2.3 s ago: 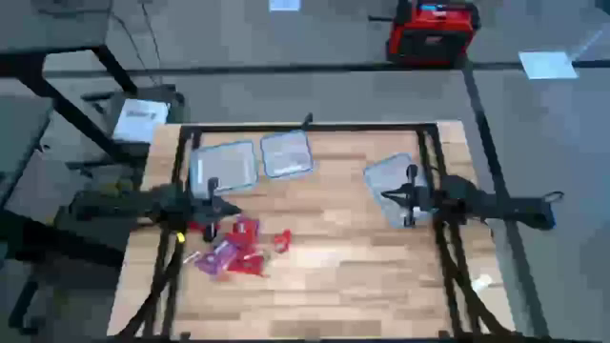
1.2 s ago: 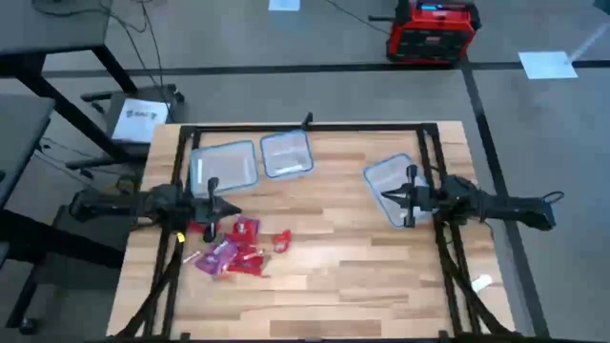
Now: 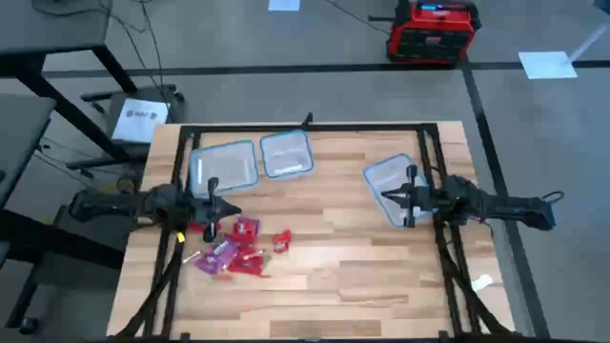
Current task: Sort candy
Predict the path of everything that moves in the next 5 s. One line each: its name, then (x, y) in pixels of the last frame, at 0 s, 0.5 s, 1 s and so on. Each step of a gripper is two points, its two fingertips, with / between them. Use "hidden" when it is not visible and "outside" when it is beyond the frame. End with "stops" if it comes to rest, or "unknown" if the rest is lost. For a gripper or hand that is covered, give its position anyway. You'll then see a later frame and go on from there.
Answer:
clear container with blue-rimmed lid: (400, 191) (400, 191) (400, 191) (400, 191) (400, 191) (400, 191) (400, 191) (383, 195) (360, 208) (351, 214) (345, 212)
robot's left gripper: (242, 212)/(242, 212) (242, 212)/(242, 212) (242, 212)/(242, 212) (242, 212)/(242, 212) (242, 212)/(242, 212) (242, 212)/(242, 212) (242, 212)/(242, 212) (242, 212)/(242, 212) (237, 190)/(237, 190) (282, 190)/(282, 190) (316, 198)/(316, 198)
robot's right gripper: (380, 194)/(380, 194) (380, 194)/(380, 194) (380, 194)/(380, 194) (380, 194)/(380, 194) (387, 174)/(387, 174) (405, 140)/(405, 140) (391, 168)/(391, 168) (370, 181)/(370, 181) (332, 212)/(332, 212) (359, 204)/(359, 204) (358, 215)/(358, 215)

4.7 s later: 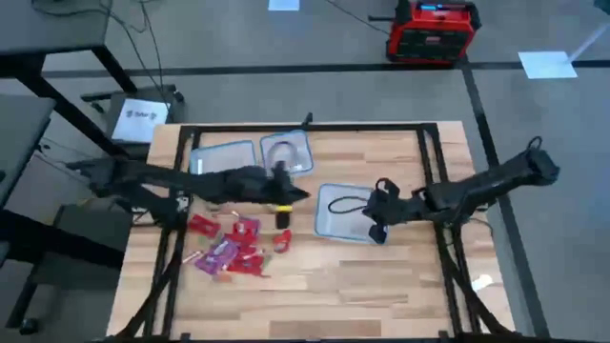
clear container with blue-rimmed lid: (350, 213) (337, 210) (321, 205) (320, 207) (314, 216) (315, 215) (317, 214) (316, 211) stops
robot's left gripper: (311, 195)/(311, 195) (313, 197)/(313, 197) (326, 199)/(326, 199) (326, 212)/(326, 212) (328, 213)/(328, 213) (304, 226)/(304, 226) (306, 217)/(306, 217) (318, 210)/(318, 210) (330, 220)/(330, 220) stops
robot's right gripper: (363, 212)/(363, 212) (339, 209)/(339, 209) (358, 203)/(358, 203) (368, 208)/(368, 208) (361, 216)/(363, 211) (349, 189)/(353, 184) (348, 215)/(350, 210) (357, 226)/(357, 220) (354, 243)/(355, 235) (340, 243)/(341, 235) (335, 237)/(335, 230)

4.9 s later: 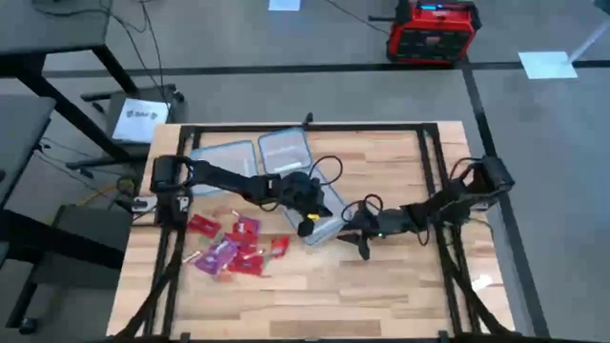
clear container with blue-rimmed lid: (314, 208) (313, 205) (302, 205) (301, 207) (301, 210) (302, 209) (308, 199) (310, 193) (317, 196) (309, 197) (302, 197)
robot's left gripper: (328, 220)/(328, 220) (325, 215)/(325, 215) (323, 209)/(323, 209) (285, 203)/(285, 203) (301, 218)/(301, 218) (284, 208)/(284, 208) (304, 216)/(304, 216) (314, 197)/(314, 197) (319, 204)/(319, 204) (318, 208)/(318, 208) (315, 209)/(315, 209)
robot's right gripper: (335, 235)/(336, 228) (337, 246)/(335, 240) (333, 231)/(332, 224) (318, 227)/(319, 221) (329, 196)/(331, 189) (319, 229)/(319, 222) (329, 188)/(331, 182) (347, 234)/(347, 228) (343, 223)/(345, 214) (337, 215)/(337, 206) (327, 226)/(325, 218)

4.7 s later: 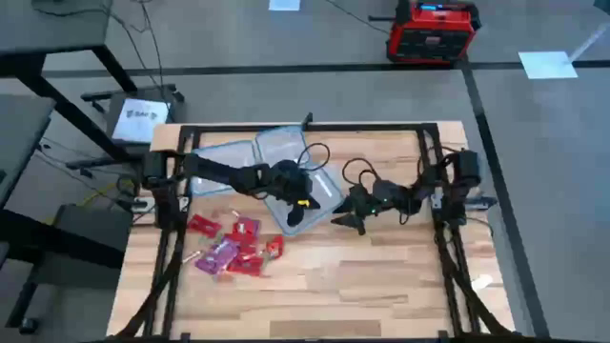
clear container with blue-rimmed lid: (304, 198) (301, 196) (297, 194) (300, 193) (309, 193) (319, 193) (321, 192) (319, 190) (318, 187) stops
robot's left gripper: (316, 209)/(316, 209) (314, 207)/(314, 207) (318, 200)/(318, 200) (277, 205)/(277, 205) (300, 226)/(300, 226) (312, 203)/(312, 203) (326, 203)/(326, 203) (333, 192)/(333, 192) (337, 188)/(337, 188) (336, 189)/(336, 189) (334, 193)/(334, 193)
robot's right gripper: (330, 222)/(329, 213) (334, 231)/(329, 224) (330, 220)/(327, 213) (313, 206)/(315, 196) (328, 187)/(330, 178) (341, 232)/(341, 223) (343, 238)/(346, 230) (339, 226)/(343, 217) (335, 225)/(337, 219) (323, 219)/(327, 213) (323, 218)/(327, 209)

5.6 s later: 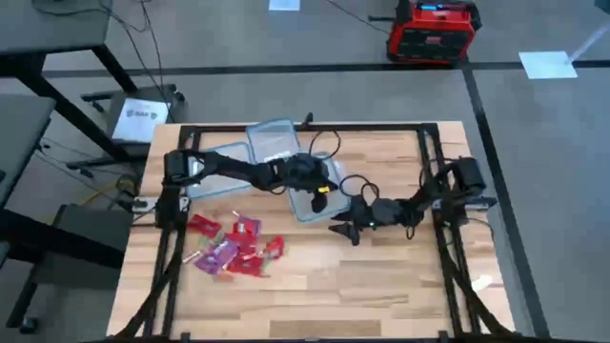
clear container with blue-rimmed lid: (317, 189) (316, 190) (325, 192) (334, 194) (341, 196) (338, 196) (326, 206) (319, 205) (318, 193) (319, 194) (323, 186)
robot's left gripper: (335, 196)/(335, 196) (335, 197)/(335, 197) (335, 202)/(335, 202) (336, 211)/(336, 211) (331, 198)/(331, 198) (317, 208)/(317, 208) (320, 223)/(320, 223) (329, 213)/(329, 213) (331, 196)/(331, 196) (333, 201)/(333, 201) (336, 208)/(336, 208)
robot's right gripper: (328, 225)/(330, 216) (331, 222)/(333, 214) (322, 219)/(324, 210) (331, 232)/(333, 225) (343, 235)/(343, 227) (346, 228)/(349, 219) (346, 210)/(351, 202) (361, 237)/(361, 228) (348, 231)/(351, 223) (346, 218)/(348, 211) (339, 218)/(339, 212)

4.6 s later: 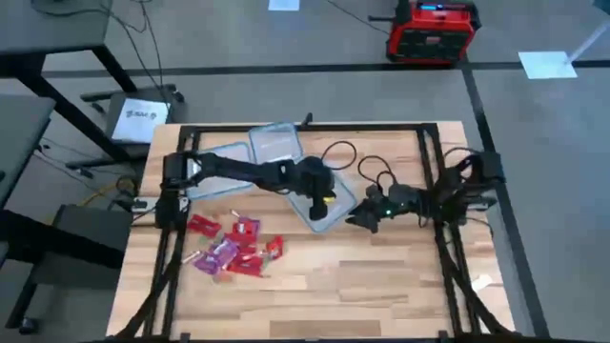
clear container with blue-rimmed lid: (319, 194) (323, 184) (339, 175) (347, 175) (339, 176) (334, 177) (337, 180) (341, 184) (344, 187) (342, 189) (338, 192)
robot's left gripper: (335, 202)/(335, 202) (337, 208)/(337, 208) (338, 208)/(338, 208) (339, 209)/(339, 209) (327, 193)/(327, 193) (305, 189)/(305, 189) (321, 216)/(321, 216) (327, 213)/(327, 213) (337, 206)/(337, 206) (337, 213)/(337, 213) (335, 213)/(335, 213)
robot's right gripper: (344, 219)/(345, 212) (338, 215)/(339, 210) (331, 212)/(332, 210) (333, 224)/(333, 221) (338, 245)/(334, 238) (338, 195)/(343, 185) (345, 169)/(351, 159) (356, 229)/(360, 222) (352, 234)/(358, 228) (353, 223)/(358, 217) (347, 227)/(349, 220)

